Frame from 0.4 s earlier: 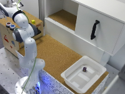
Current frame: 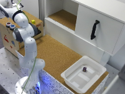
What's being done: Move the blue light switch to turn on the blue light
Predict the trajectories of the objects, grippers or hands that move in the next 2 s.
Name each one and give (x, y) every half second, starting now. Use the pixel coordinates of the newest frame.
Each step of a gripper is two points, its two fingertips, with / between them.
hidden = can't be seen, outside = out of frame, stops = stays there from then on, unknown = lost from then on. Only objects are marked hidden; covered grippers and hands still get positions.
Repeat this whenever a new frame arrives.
gripper: (11, 16)/(8, 17) (11, 19)/(11, 19) (11, 22)/(11, 22) (11, 22)/(11, 22) (12, 14)/(12, 14)

